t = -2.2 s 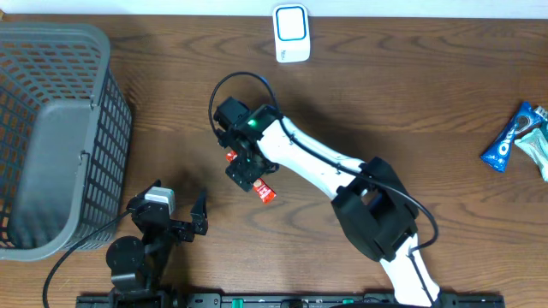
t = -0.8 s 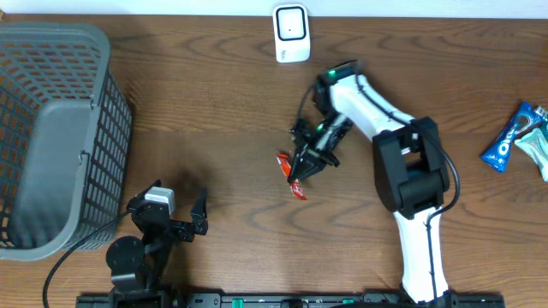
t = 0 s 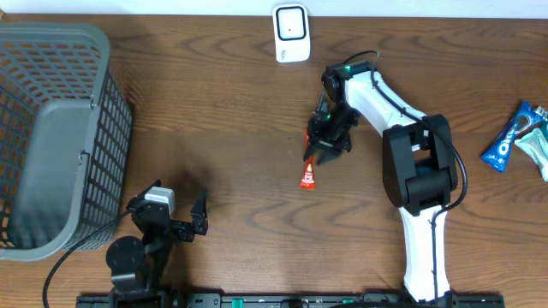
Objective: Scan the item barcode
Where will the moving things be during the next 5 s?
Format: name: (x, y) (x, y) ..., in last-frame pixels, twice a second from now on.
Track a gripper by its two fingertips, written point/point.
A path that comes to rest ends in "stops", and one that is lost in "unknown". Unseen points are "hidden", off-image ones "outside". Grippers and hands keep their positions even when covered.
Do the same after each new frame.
red coffee stick sachet: (308, 159) (313, 158) (315, 158) (314, 159) (303, 157) (269, 148) (242, 137) (233, 121) (232, 119) (263, 58) (294, 39)
robot's right gripper: (306, 159)/(318, 163) (312, 142)/(348, 150) (302, 149)/(328, 156) (306, 145)/(323, 152) (315, 152)/(315, 152) (258, 151)/(258, 151) (238, 122)/(238, 122) (232, 109)/(232, 109) (230, 111)/(230, 111) (278, 24)/(278, 24) (312, 15)/(312, 15)

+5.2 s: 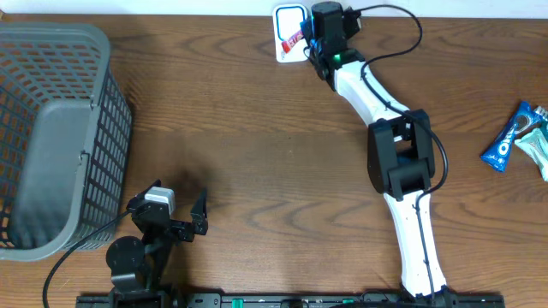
red coffee stick sachet: (305, 33) (309, 48) (313, 68) (313, 68) (313, 68) (314, 71) (327, 90) (380, 101) (489, 97) (486, 114) (486, 114)
robot's right gripper: (313, 23)/(313, 23) (322, 17)/(322, 17) (324, 39)/(358, 57) (312, 83)/(334, 55) (304, 72)/(322, 43) (300, 82)/(313, 59) (323, 94)/(323, 94) (388, 89)/(388, 89) (492, 96)/(492, 96) (472, 105)/(507, 121) (488, 43)/(538, 56)

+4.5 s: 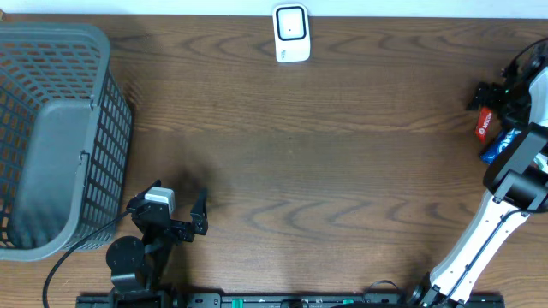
robot's left gripper: (162, 182)/(204, 190) (162, 182)/(204, 190) (162, 182)/(204, 190) (162, 182)/(204, 190) (161, 182)/(204, 190) (162, 182)/(204, 190) (162, 182)/(204, 190) (162, 182)/(204, 190) (162, 182)/(204, 190) (152, 176)/(197, 181) (143, 176)/(189, 177)
robot's right gripper: (472, 105)/(507, 121) (488, 43)/(538, 56) (517, 44)/outside (545, 104)/outside (481, 196)/outside (416, 174)/(484, 162) (402, 171)/(454, 165) (404, 174)/(453, 173) stops

